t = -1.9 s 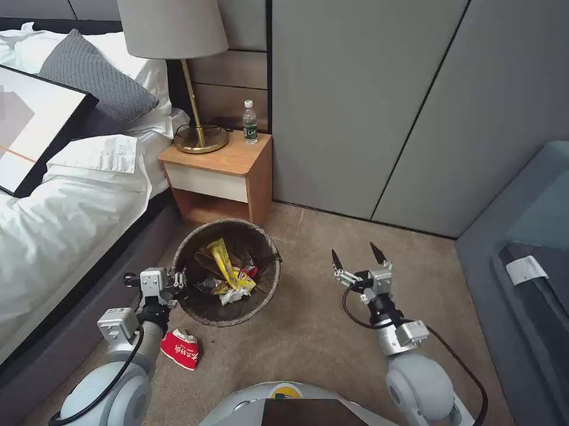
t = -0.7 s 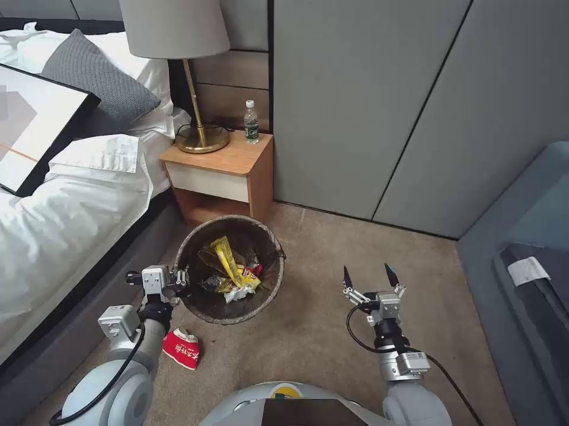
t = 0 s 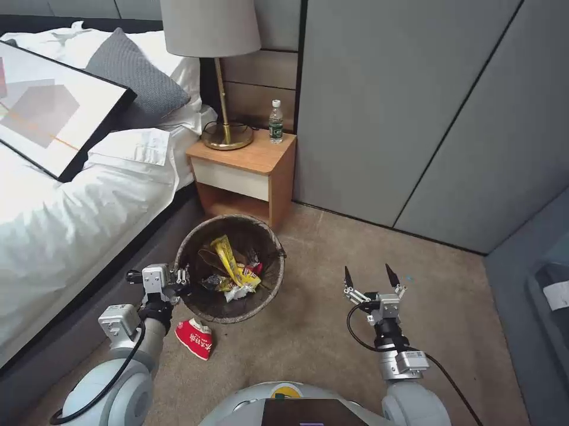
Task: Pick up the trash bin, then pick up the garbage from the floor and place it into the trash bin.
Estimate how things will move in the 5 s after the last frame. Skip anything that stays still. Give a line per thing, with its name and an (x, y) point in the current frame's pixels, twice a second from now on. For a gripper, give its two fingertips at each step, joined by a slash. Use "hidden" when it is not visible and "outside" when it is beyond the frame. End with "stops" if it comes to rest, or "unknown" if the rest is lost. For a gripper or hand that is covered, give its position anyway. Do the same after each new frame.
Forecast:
crushed red paper cup: (195, 338) (210, 330) (231, 322) (252, 316) (274, 312) (298, 312) (324, 317) (339, 322) stops
clear plastic bottle with green label: hidden hidden hidden hidden (170, 339) (185, 327) hidden hidden hidden hidden hidden
robot's right gripper: (385, 267)/(347, 269) (384, 268)/(346, 270) (384, 266)/(346, 268) (383, 266)/(345, 268) (383, 266)/(345, 268) (383, 265)/(346, 268) (385, 265)/(347, 267) (390, 267)/(352, 268) (396, 277)/(360, 277) (391, 284)/(360, 286) (377, 286)/(349, 290)

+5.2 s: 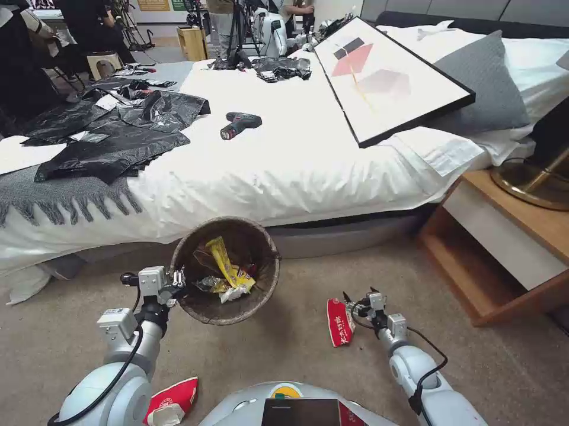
dark round trash bin: (224, 271) (224, 271) (223, 271) (224, 271) (224, 271) (224, 270) (224, 270) (224, 270) (225, 271) (227, 274) (232, 281)
crushed red paper cup: (340, 322) (340, 323) (340, 323) (340, 325) (340, 326) (341, 322) (342, 316) (340, 291) (326, 252) (302, 226) (270, 226)
robot's right gripper: (371, 289)/(345, 293) (354, 297)/(329, 303) (353, 308)/(328, 313) (356, 315)/(330, 319) (351, 321)/(328, 323) (345, 320)/(334, 321) (345, 311)/(337, 312) (341, 279)/(340, 279) (326, 238)/(325, 238) (299, 209)/(298, 210) (267, 209)/(266, 210)

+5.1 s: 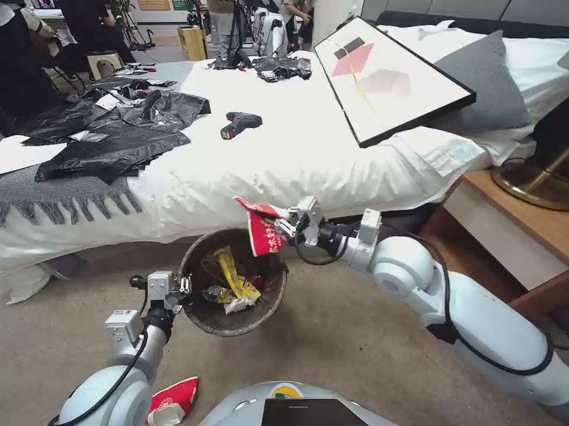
crushed red paper cup: (264, 225) (236, 241) (226, 256) (227, 274) (233, 295) (233, 290) (232, 287) stops
robot's right gripper: (257, 214)/(257, 215) (228, 232)/(227, 233) (223, 247)/(221, 250) (227, 243)/(214, 267) (237, 232)/(217, 269) (268, 217)/(242, 247) (315, 209)/(285, 227) (358, 234)/(323, 245) (372, 256)/(335, 264) (375, 260)/(337, 265) (376, 259)/(339, 264)

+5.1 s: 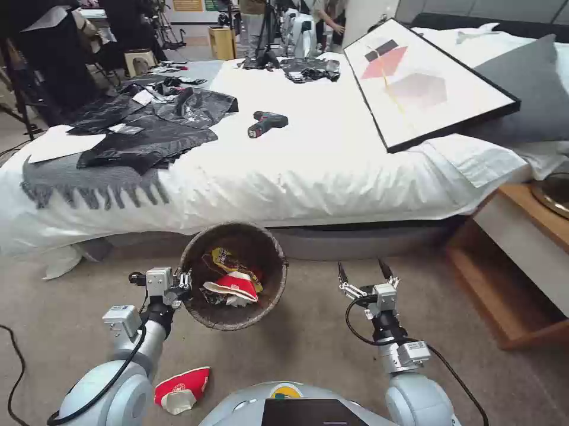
clear plastic bottle with green label: hidden (274, 292) (293, 294) (307, 295) (315, 296) stops
robot's right gripper: (377, 260)/(340, 264) (380, 260)/(343, 264) (381, 260)/(344, 264) (382, 260)/(345, 264) (383, 257)/(349, 261) (372, 249)/(342, 256) (345, 247)/(321, 257) (337, 258)/(316, 270) (335, 262)/(316, 273) (327, 271)/(308, 283) (325, 278)/(306, 291)

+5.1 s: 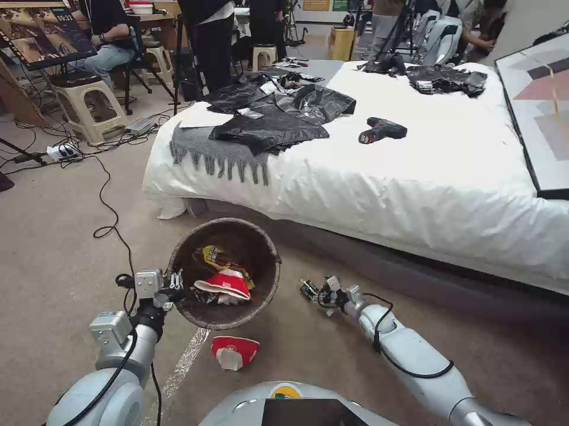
clear plastic bottle with green label: (315, 296) (315, 296) (313, 288) (312, 280) (310, 272) (290, 237) (269, 201) (241, 215) (228, 233) (227, 247) (228, 261)
robot's right gripper: (325, 279)/(306, 292) (323, 285)/(305, 298) (320, 289)/(304, 300) (314, 292)/(307, 297) (309, 269)/(302, 274) (291, 228)/(284, 233) (270, 190)/(262, 198) (237, 215)/(229, 225) (226, 235)/(218, 247) (231, 229)/(211, 261) (234, 225)/(211, 261)

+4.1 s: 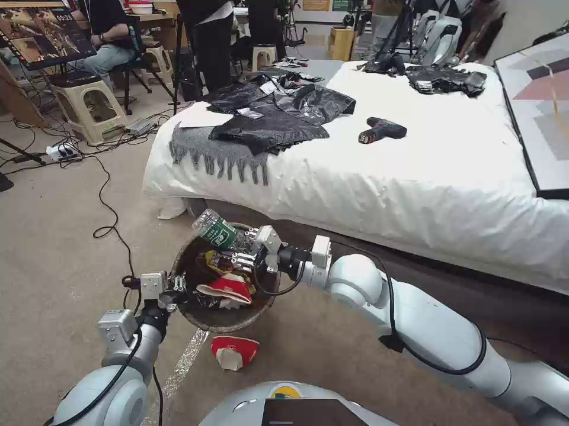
clear plastic bottle with green label: (226, 236) (227, 250) (229, 263) (230, 277) (229, 274) (229, 273) stops
robot's right gripper: (225, 235)/(216, 250) (232, 228)/(211, 263) (236, 219)/(212, 254) (274, 188)/(246, 214) (324, 204)/(293, 220) (360, 228)/(326, 238) (372, 237)/(335, 244) (377, 235)/(340, 242) (383, 233)/(346, 239) stops

